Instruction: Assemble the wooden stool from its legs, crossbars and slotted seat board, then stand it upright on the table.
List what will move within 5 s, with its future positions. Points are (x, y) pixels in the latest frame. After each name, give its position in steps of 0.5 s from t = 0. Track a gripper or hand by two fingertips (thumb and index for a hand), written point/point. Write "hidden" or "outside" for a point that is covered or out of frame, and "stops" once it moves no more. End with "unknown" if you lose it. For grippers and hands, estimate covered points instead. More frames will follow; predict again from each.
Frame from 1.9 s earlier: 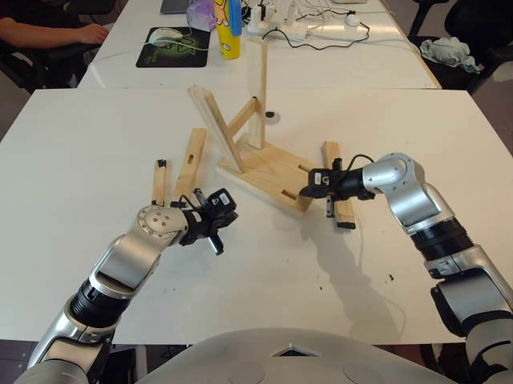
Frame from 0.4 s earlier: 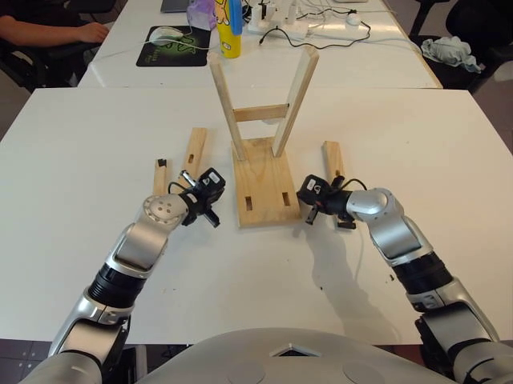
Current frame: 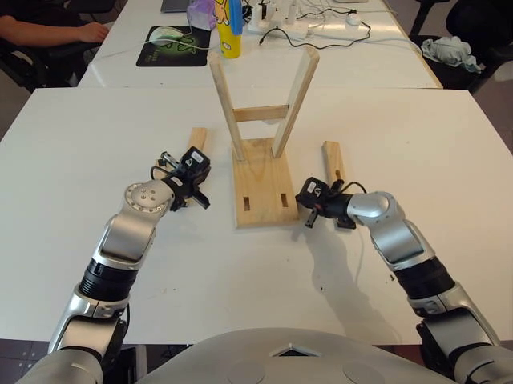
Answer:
short wooden crossbar: (159, 183) (159, 183) (159, 183) (155, 172) (150, 161) (175, 103) (232, 118) (245, 127) (246, 128) (249, 130) (253, 132)
left gripper: (195, 158)/(210, 170) (131, 132)/(154, 134) (133, 171)/(160, 173) (136, 168)/(158, 168) (139, 165)/(155, 164) (164, 107)/(184, 114) (221, 119)/(238, 130) (234, 127)/(250, 138) (234, 129)/(250, 140) (237, 131)/(253, 142) (241, 134)/(257, 144)
right gripper: (299, 194)/(295, 198) (315, 168)/(310, 172) (313, 157)/(309, 159) (313, 156)/(308, 159) (313, 156)/(308, 158) (299, 108)/(293, 110) (284, 92)/(278, 94) (279, 96)/(274, 97) (277, 102)/(271, 103) (275, 102)/(269, 104) (274, 100)/(267, 105)

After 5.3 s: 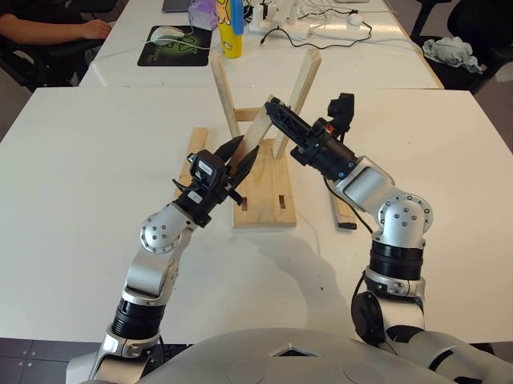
short wooden crossbar: (255, 134) (298, 146) (353, 152) (369, 153) (368, 156) (366, 157) (358, 159) (354, 158) (352, 158) stops
left gripper: (244, 135)/(259, 146) (212, 120)/(234, 131) (193, 116)/(218, 126) (200, 119)/(225, 129) (206, 119)/(231, 129) (212, 119)/(236, 130) (216, 120)/(240, 132) (217, 120)/(241, 132) (217, 119)/(241, 131) (216, 118)/(240, 130) (215, 123)/(239, 134)
right gripper: (273, 99)/(265, 105) (322, 113)/(314, 118) (379, 125)/(371, 128) (395, 131)/(387, 134) (393, 135)/(385, 138) (389, 136)/(381, 139) (376, 141)/(368, 142) (368, 139)/(360, 140) (366, 140)/(357, 140) (364, 141)/(356, 142) (387, 91)/(375, 91)

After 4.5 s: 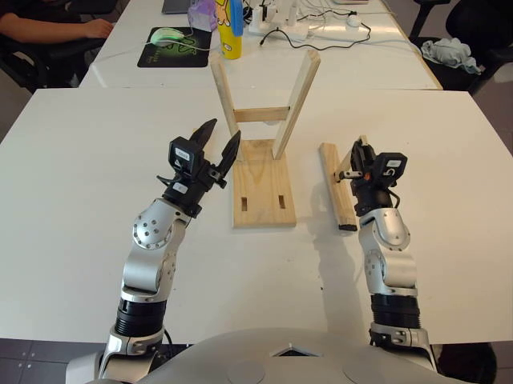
left gripper: (216, 118)/(240, 130) (215, 123)/(239, 134) (213, 126)/(237, 136) (211, 123)/(235, 133) (209, 121)/(234, 130) (208, 120)/(233, 129) (208, 120)/(233, 129) (208, 119)/(232, 128) (205, 123)/(230, 132) (201, 130)/(226, 138) (208, 125)/(232, 134)
right gripper: (364, 141)/(356, 142) (387, 91)/(375, 91) (401, 54)/(388, 54) (381, 71)/(372, 72) (362, 89)/(355, 90) (383, 40)/(376, 41) (377, 60)/(370, 60) (366, 85)/(360, 85) (360, 119)/(351, 120) (343, 189)/(329, 193) (355, 187)/(331, 191)

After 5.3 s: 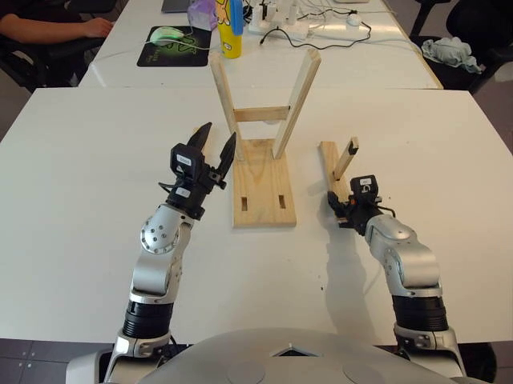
short wooden crossbar: (345, 158) (345, 159) (380, 134) (398, 118) (380, 128) (357, 143) (355, 145) (351, 147) (269, 137) (243, 127) (236, 117)
slotted wooden leg: (337, 185) (334, 184) (354, 167) (358, 164) (339, 178) (318, 191) (317, 192) (313, 194) (236, 171) (209, 160) (199, 148)
left gripper: (212, 122)/(236, 132) (209, 125)/(233, 134) (232, 138)/(261, 146) (257, 154)/(277, 156) (271, 161)/(285, 160) (276, 161)/(291, 159) (275, 165)/(289, 165) (272, 166)/(285, 166) (204, 153)/(216, 152) (179, 141)/(191, 141) (173, 129)/(186, 131)
right gripper: (353, 188)/(329, 191) (348, 193)/(329, 196) (373, 173)/(355, 182) (380, 170)/(369, 184) (360, 185)/(355, 202) (339, 198)/(336, 216) (337, 200)/(335, 218) (333, 199)/(337, 217) (358, 167)/(359, 177) (310, 189)/(304, 214) (293, 188)/(283, 214)

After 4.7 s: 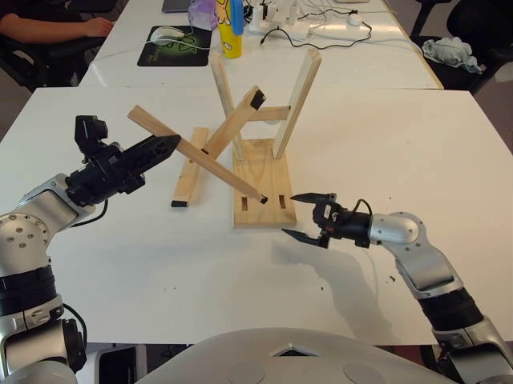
slotted wooden seat with two legs attached: (263, 155) (263, 149) (264, 142) (263, 142) (263, 143) (265, 144) (267, 145) (269, 146) stops
short wooden crossbar: (233, 123) (238, 112) (243, 102) (266, 132) (263, 138) (271, 144) (279, 151) (287, 158) (289, 163) stops
slotted wooden leg: (198, 155) (200, 142) (202, 130) (226, 152) (224, 154) (231, 157) (239, 160) (247, 163) stops
left gripper: (169, 137)/(181, 137) (175, 124)/(190, 128) (181, 111)/(198, 118) (208, 132)/(228, 145) (205, 134)/(224, 149) (216, 138)/(234, 154) (228, 141)/(244, 160) (239, 145)/(255, 166) (242, 150)/(256, 172) (234, 178)/(244, 195) (204, 34)/(227, 56)
right gripper: (290, 198)/(281, 229) (295, 182)/(283, 205) (300, 166)/(285, 181) (284, 187)/(277, 190) (277, 186)/(271, 188) (277, 188)/(271, 190) stops
human hand: (107, 22)/(114, 26) (107, 22)/(114, 26) (107, 22)/(114, 26) (106, 22)/(112, 26) (106, 22)/(112, 27) (105, 18)/(111, 24) (104, 14)/(110, 21) (103, 10)/(108, 18) outside outside outside

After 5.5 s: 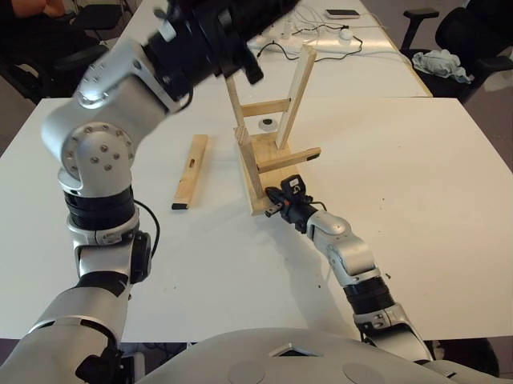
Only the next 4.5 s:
short wooden crossbar: (289, 160) (289, 160) (289, 161) (292, 161) (292, 161) (292, 161) (293, 160) (293, 158) (279, 161) (270, 162)
slotted wooden leg: (250, 162) (250, 162) (250, 162) (252, 162) (252, 162) (252, 162) (252, 160) (252, 159) (235, 156) (224, 154)
slotted wooden leg: (191, 171) (191, 171) (192, 171) (192, 171) (192, 171) (192, 171) (177, 162) (161, 154) (119, 66) hidden
left gripper: (285, 0)/(301, 0) (295, 92)/(304, 96) (286, 87)/(293, 90) (135, 80)/(154, 78) (161, 165)/(187, 164) (174, 190)/(198, 190) (162, 181)/(183, 181) (149, 172)/(168, 172) (110, 97)/(134, 97) (107, 26)/(134, 26)
right gripper: (271, 186)/(265, 189) (271, 186)/(265, 189) (271, 187)/(265, 190) (272, 186)/(266, 189) (273, 186)/(267, 189) (272, 186)/(266, 189) (301, 188)/(295, 190) (329, 190)/(324, 190) (308, 187)/(303, 189) (361, 137)/(352, 140)
human hand: outside outside outside outside (111, 38)/(118, 42) (109, 36)/(116, 41) (107, 31)/(113, 36) (104, 26)/(111, 30) (107, 23)/(113, 28) outside

